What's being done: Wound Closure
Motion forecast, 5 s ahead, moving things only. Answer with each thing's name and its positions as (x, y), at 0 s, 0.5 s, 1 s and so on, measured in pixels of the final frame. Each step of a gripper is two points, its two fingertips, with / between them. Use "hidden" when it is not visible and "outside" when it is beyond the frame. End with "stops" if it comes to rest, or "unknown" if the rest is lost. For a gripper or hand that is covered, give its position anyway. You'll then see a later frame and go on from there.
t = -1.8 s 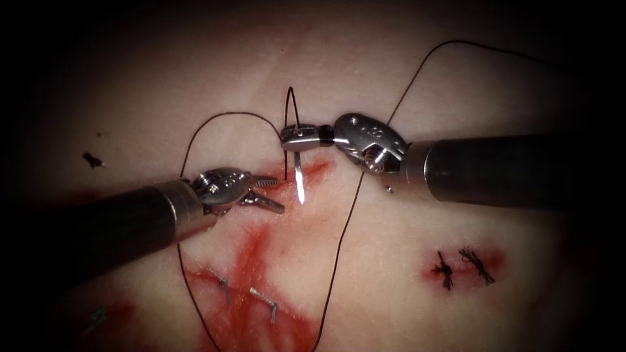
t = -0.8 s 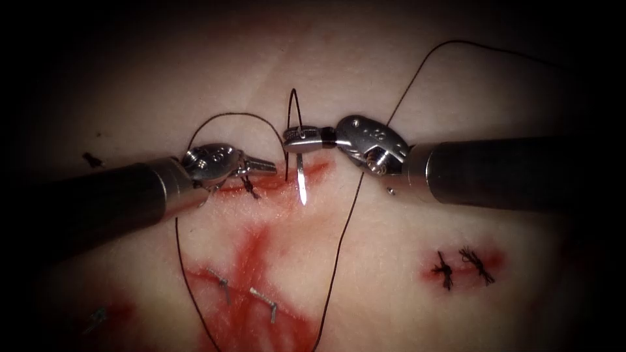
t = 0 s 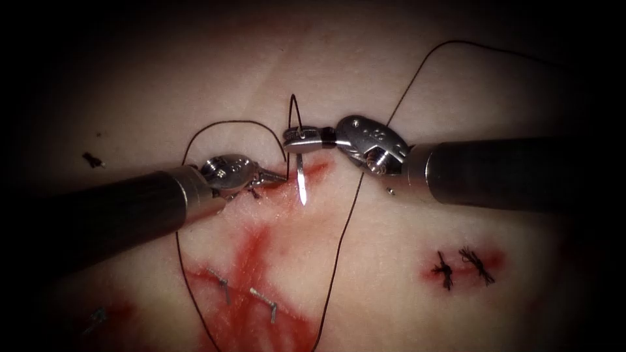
curved suture needle: (300, 164) (295, 159) (291, 159) (287, 159) (284, 158) (285, 156) (285, 155) (290, 158) (288, 160) (290, 166) (292, 170)
left gripper: (288, 177)/(285, 182) (279, 189)/(273, 194) (282, 189)/(275, 195) (284, 189)/(276, 196) (287, 189)/(278, 197) (287, 189)/(278, 197) (288, 189)/(279, 197) (289, 188)/(279, 197) (285, 184)/(276, 194) (283, 183)/(275, 193) (272, 164)/(274, 181)
right gripper: (284, 135)/(285, 147) (280, 131)/(281, 142) (276, 135)/(277, 145) (273, 138)/(272, 149) (270, 141)/(269, 152) (271, 141)/(270, 152) (273, 142)/(272, 152) (277, 152)/(276, 159) (274, 152)/(272, 158) (276, 158)/(275, 164) (279, 163)/(278, 169)

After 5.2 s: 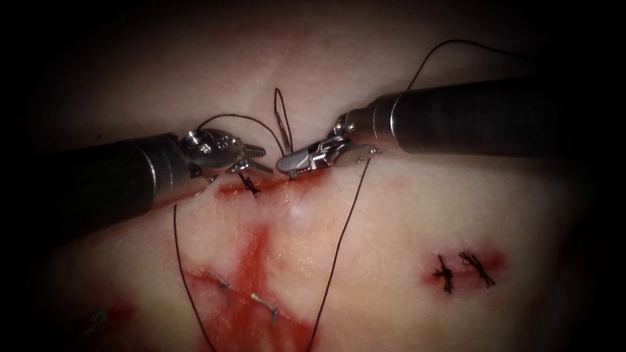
curved suture needle: (291, 169) (291, 168) (291, 168) (290, 172) (291, 178) (274, 200) (286, 198) (283, 188) (279, 178) (275, 167) (275, 167)
left gripper: (265, 152)/(273, 172) (292, 245)/(295, 258) (314, 237)/(314, 243) (308, 241)/(307, 247) (303, 242)/(302, 250) (296, 243)/(295, 250) (292, 235)/(291, 243) (290, 221)/(292, 233) (291, 206)/(295, 224) (291, 191)/(299, 215) (305, 184)/(313, 213)
right gripper: (278, 162)/(277, 168) (280, 159)/(279, 165) (279, 159)/(278, 165) (276, 166)/(275, 172) (278, 170)/(277, 176) (268, 198)/(266, 204) (264, 177)/(263, 185) (277, 161)/(279, 169) (296, 152)/(300, 159) (315, 142)/(320, 150) (312, 145)/(317, 152)

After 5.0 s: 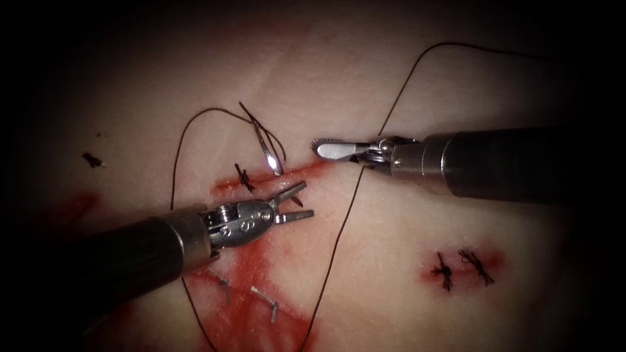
curved suture needle: (275, 167) (273, 164) (288, 193) (270, 235) (253, 235) (235, 218) (234, 223) (233, 222) (235, 221) (238, 223) (234, 230)
black suture thread: (306, 186) (306, 186) (307, 187) (311, 194) (310, 194) (308, 194) stops
left gripper: (305, 184)/(313, 213) (305, 186)/(309, 199) (312, 205)/(315, 218) (287, 241)/(286, 253) (262, 263)/(262, 282) (252, 255)/(254, 278) (252, 265)/(254, 289) (250, 265)/(252, 290) (253, 263)/(255, 287) (256, 264)/(259, 287) (251, 272)/(254, 295)
right gripper: (312, 145)/(317, 152) (313, 146)/(318, 153) (312, 148)/(317, 154) (306, 145)/(310, 156) (301, 155)/(309, 188) (290, 184)/(300, 224) (281, 173)/(285, 215) (280, 182)/(283, 220) (279, 184)/(280, 217) (279, 185)/(280, 215) (282, 196)/(282, 203)

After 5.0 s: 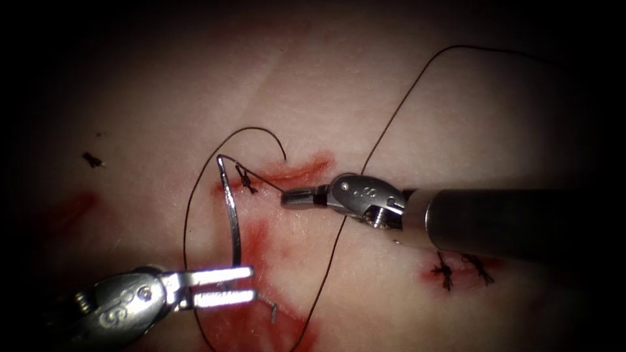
curved suture needle: (234, 230) (210, 227) (184, 213) (122, 185) (105, 176) (114, 178) (121, 179) (122, 178) (109, 173) hidden hidden
black suture thread: (307, 198) (305, 205) (300, 222) (284, 216) (278, 214) (276, 227) (272, 248) (248, 263) (235, 264) (213, 268) (213, 268)
left gripper: (251, 272)/(254, 295) (229, 267)/(231, 290) (201, 259)/(203, 284) (136, 226)/(142, 250) (117, 216)/(124, 238) (127, 217)/(134, 240) (135, 217)/(142, 240) (138, 217)/(145, 240) (121, 210)/(129, 233) (31, 158)/(36, 169) (35, 154)/(42, 167)
right gripper: (282, 196)/(282, 203) (265, 252)/(266, 260) (217, 307)/(219, 318) (259, 225)/(264, 267) (280, 176)/(282, 225) (283, 191)/(283, 223) (284, 237)/(284, 245) (267, 346)/(268, 351) outside (291, 260)/(298, 314) (286, 194)/(291, 239)

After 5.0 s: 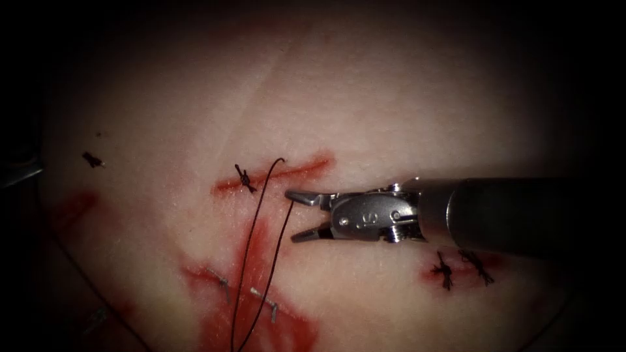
black suture thread: (213, 268) (215, 266) (213, 267) (231, 264) (235, 264) (231, 264) (233, 264) (230, 264) (216, 241) (230, 198) (268, 187)
left gripper: (35, 154)/(42, 167) (54, 159)/(65, 175) (57, 155)/(67, 174) (58, 155)/(69, 174) (54, 154)/(65, 172) (49, 150)/(59, 166) (58, 150)/(69, 167) stops
right gripper: (286, 194)/(291, 239) (286, 202)/(287, 209) (291, 242)/(292, 249) (291, 337)/(292, 347) outside (301, 249)/(310, 300) (308, 180)/(314, 226) (290, 185)/(294, 213) (290, 229)/(291, 237) (303, 266)/(304, 274) outside

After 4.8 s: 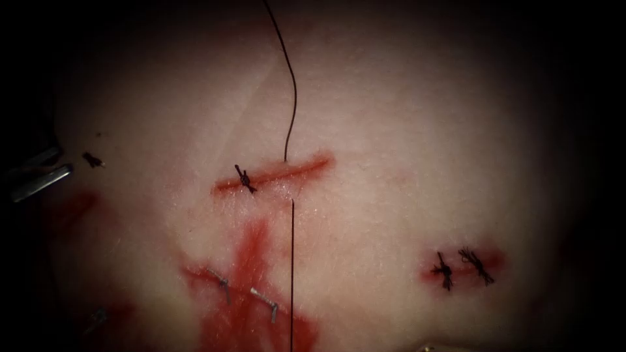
black suture thread: (274, 186) (258, 188) (242, 191) (229, 193) (226, 193) (219, 194) (221, 201) (222, 209) (220, 217) (217, 224) (219, 226)
right gripper: outside outside outside (281, 192)/(290, 225) (278, 211)/(279, 218) (278, 242)/(279, 250) (273, 278)/(274, 286) (272, 306)/(273, 314) (274, 330)/(275, 338) (271, 351)/(272, 351) (291, 309)/(300, 351)

